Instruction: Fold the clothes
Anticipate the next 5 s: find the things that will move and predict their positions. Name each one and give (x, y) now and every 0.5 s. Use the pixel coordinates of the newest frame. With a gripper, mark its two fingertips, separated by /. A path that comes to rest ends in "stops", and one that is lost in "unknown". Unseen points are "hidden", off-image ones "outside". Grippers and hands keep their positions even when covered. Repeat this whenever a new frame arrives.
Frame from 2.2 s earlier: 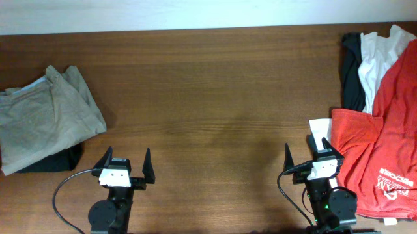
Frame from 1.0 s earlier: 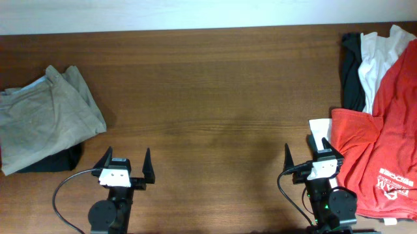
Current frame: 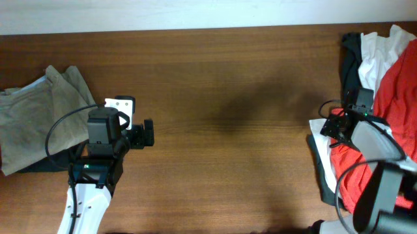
red printed T-shirt: (387, 143) (387, 143) (392, 131) (336, 118) (296, 116) (296, 117) (239, 103) (169, 85) (166, 82) (164, 88) (163, 87)
robot's left gripper: (115, 122)/(149, 122) (115, 119)/(149, 120) (115, 119)/(149, 120) (115, 118)/(149, 119) (149, 117)/(178, 120) (203, 124)/(205, 124) (99, 78)/(127, 67) (147, 151)/(173, 140) (149, 134)/(149, 134) (116, 131)/(116, 131) (115, 123)/(115, 123)
robot's right gripper: (330, 130)/(354, 140) (332, 137)/(341, 141) (335, 143)/(335, 143) (239, 63)/(240, 63) (283, 75)/(318, 74) (308, 84)/(343, 88) (308, 84)/(343, 88) (308, 84)/(343, 89) (301, 86)/(334, 91) (249, 93)/(269, 99) (262, 87)/(262, 88)

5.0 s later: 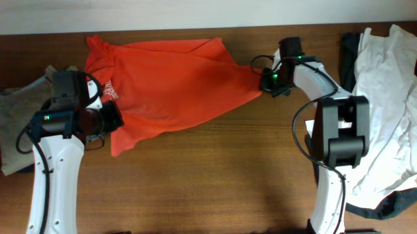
red printed T-shirt: (163, 87) (172, 56) (180, 25) (199, 32) (224, 83) (223, 87) (222, 87) (219, 94) (216, 112) stops
robot's left gripper: (115, 123)/(115, 123) (65, 25)/(65, 25) (111, 8)/(111, 8) (122, 38)/(122, 38) (151, 140)/(151, 140) (119, 149)/(119, 149) (133, 90)/(133, 90) (118, 133)/(139, 126) (119, 162)/(119, 162) (118, 69)/(143, 67) (155, 67)/(163, 67)
robot's right gripper: (262, 87)/(262, 88) (375, 23)/(375, 23) outside (347, 30)/(347, 30) (319, 129)/(319, 129) (333, 143)/(333, 143) (320, 76)/(325, 77) (307, 109)/(317, 112) (322, 142)/(322, 142) (315, 103)/(336, 109) (314, 104)/(335, 110)

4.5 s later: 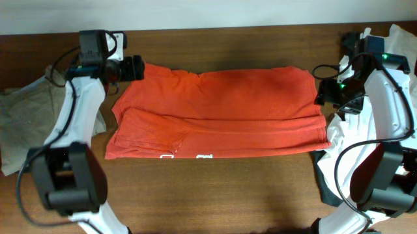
red printed T-shirt: (216, 114) (216, 114) (217, 119) (218, 125) (218, 128) (218, 128) (219, 132) stops
robot's left gripper: (120, 67)/(144, 65) (157, 69)/(160, 69) (152, 70)/(152, 70) (150, 73)/(150, 73) (144, 112)/(144, 112) (144, 108)/(144, 108) (137, 125)/(137, 125) (136, 122)/(150, 119) (144, 129)/(157, 127) stops
robot's right gripper: (315, 103)/(336, 109) (314, 104)/(335, 110) (295, 65)/(314, 66) (301, 67)/(301, 67) (312, 100)/(328, 101) (300, 104)/(300, 104) (322, 118)/(324, 119) (317, 120)/(332, 122) (311, 122)/(333, 123) (311, 124)/(321, 125) (305, 116)/(321, 116)

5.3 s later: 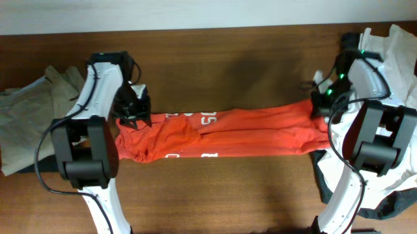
red printed T-shirt: (223, 134) (210, 131) (206, 132) (202, 132) (199, 133) (199, 133) (200, 132) (200, 132) (185, 128) (163, 122) (185, 125)
robot's left gripper: (140, 130)/(153, 127) (134, 126)/(146, 123) (134, 126)/(146, 123) (134, 126)/(146, 123) (132, 128)/(146, 124) (132, 128)/(146, 125) (132, 128)/(146, 125) (131, 128)/(145, 125) (139, 139)/(144, 139) (131, 106)/(132, 106) (178, 103)/(203, 110)
robot's right gripper: (311, 120)/(311, 120) (243, 105)/(249, 103) (225, 122)/(241, 115) (240, 131)/(240, 131) (231, 132)/(248, 125) (218, 125)/(232, 120) (228, 129)/(229, 129) (225, 124)/(240, 119) (254, 106)/(274, 104) (289, 97)/(309, 98) (289, 98)/(310, 99)

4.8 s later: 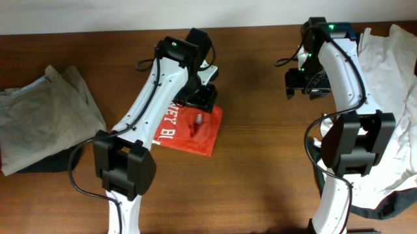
red printed T-shirt: (184, 125) (186, 125) (116, 90) (81, 93) (55, 105) (39, 112) stops
robot's left gripper: (193, 105)/(211, 110) (148, 114)/(172, 114) (125, 89)/(126, 89) (14, 120)/(15, 119) outside/(28, 114) (110, 123)/(145, 127) (94, 155)/(132, 154) (101, 161)/(137, 161) (77, 168)/(121, 164) (77, 169)/(121, 164) (79, 173)/(122, 168)
robot's right gripper: (289, 98)/(310, 98) (289, 99)/(310, 99) (289, 99)/(310, 100) (289, 100)/(310, 101) (287, 100)/(311, 100) (276, 110)/(306, 114) (312, 125)/(350, 128) (306, 126)/(342, 129) (322, 136)/(364, 139) (304, 137)/(342, 135) (295, 143)/(330, 139)

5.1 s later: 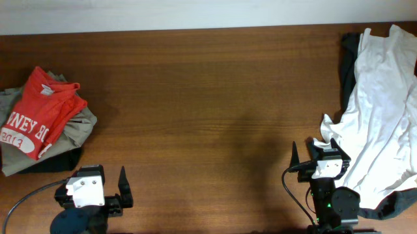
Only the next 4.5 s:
robot's left gripper: (79, 173)/(122, 169) (86, 186)/(126, 181) (86, 148)/(125, 141) (99, 150)/(136, 148) stops

